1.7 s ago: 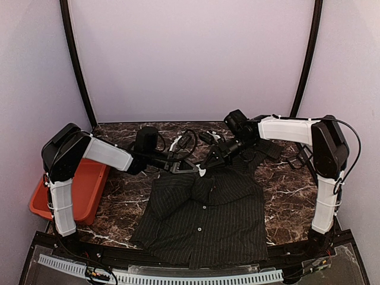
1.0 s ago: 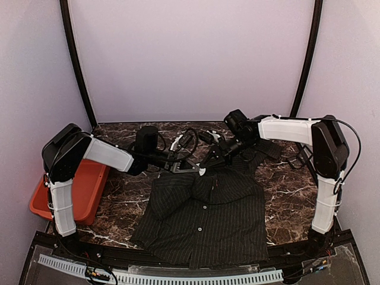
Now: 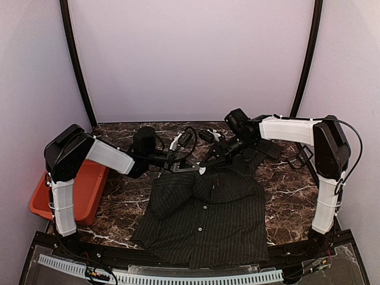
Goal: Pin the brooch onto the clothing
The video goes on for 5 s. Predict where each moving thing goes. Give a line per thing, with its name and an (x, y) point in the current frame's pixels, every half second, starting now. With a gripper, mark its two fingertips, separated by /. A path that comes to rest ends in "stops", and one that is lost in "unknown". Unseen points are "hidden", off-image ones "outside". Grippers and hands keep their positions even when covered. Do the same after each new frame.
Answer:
robot's right gripper: (201, 166)/(201, 166) (202, 168)/(202, 168) (202, 168)/(202, 168) (202, 165)/(202, 165) (207, 158)/(207, 161) (205, 162)/(205, 164) (204, 167)/(204, 167) stops

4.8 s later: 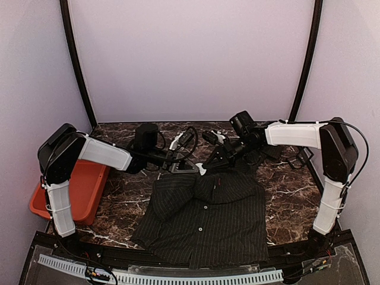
round brooch: (201, 169) (201, 169) (201, 169) (201, 172) (201, 174) (201, 177) (201, 177) (200, 179) (200, 179) (198, 177) (195, 183)
robot's left gripper: (199, 171)/(198, 171) (200, 172)/(199, 172) (201, 172)/(199, 171) (200, 173)/(199, 172) (200, 177)/(200, 177) (200, 179)/(200, 179) (200, 180)/(200, 180) (198, 182)/(197, 182) (191, 174)/(190, 171) (168, 161)/(175, 158) (158, 171)/(170, 168)
robot's right gripper: (204, 168)/(204, 168) (203, 167)/(203, 167) (204, 167)/(204, 167) (203, 169)/(203, 169) (203, 173)/(203, 173) (203, 175)/(203, 175) (204, 176)/(204, 176) (203, 178)/(203, 178) (203, 178)/(203, 178) (202, 176)/(202, 176) (196, 197)/(199, 188)

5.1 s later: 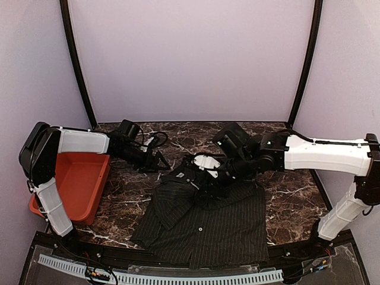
round brooch: (194, 185) (195, 185) (196, 185) (195, 177) (193, 163) (192, 149) (178, 146) (174, 135) hidden hidden hidden
black pinstriped shirt: (207, 210) (207, 210) (207, 210) (207, 206) (205, 193) (204, 181) (201, 173) (202, 163) (220, 199) stops
robot's left gripper: (158, 171)/(169, 168) (158, 178)/(168, 175) (163, 189)/(171, 185) (172, 183)/(173, 183) (170, 142)/(171, 142) (164, 123)/(164, 123) (156, 113)/(156, 113) (141, 104)/(141, 105) (155, 133)/(158, 136) (194, 172)/(195, 185) (191, 184)/(195, 196)
robot's right gripper: (197, 196)/(201, 185) (215, 148)/(225, 142) (217, 169)/(226, 165) (226, 165)/(226, 165) (236, 148)/(236, 148) (241, 129)/(241, 129) (244, 115)/(244, 115) (250, 105)/(250, 105) (243, 140)/(243, 140) (254, 146)/(254, 146) (256, 145)/(256, 145)

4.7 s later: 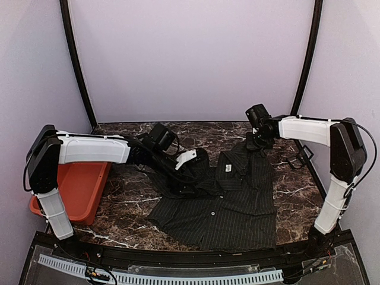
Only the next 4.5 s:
black pinstriped shirt: (221, 201) (220, 200) (216, 195) (212, 193) (208, 192) (207, 194) (207, 194) (207, 194) (203, 195) (199, 196)
robot's left gripper: (195, 178)/(197, 193) (194, 187)/(195, 191) (168, 137)/(168, 138) (151, 148)/(151, 149) (151, 145)/(152, 145) (142, 149)/(155, 153) (182, 118)/(189, 122) (206, 159)/(207, 159) (203, 155)/(205, 155) (192, 146)/(195, 147)
robot's right gripper: (255, 145)/(255, 145) (256, 146)/(256, 146) (260, 145)/(260, 145) (239, 146)/(239, 146) (235, 145)/(235, 145) (235, 151)/(249, 149) (241, 153)/(248, 152) (236, 176)/(238, 176) (232, 191)/(233, 191) (225, 202)/(226, 201)

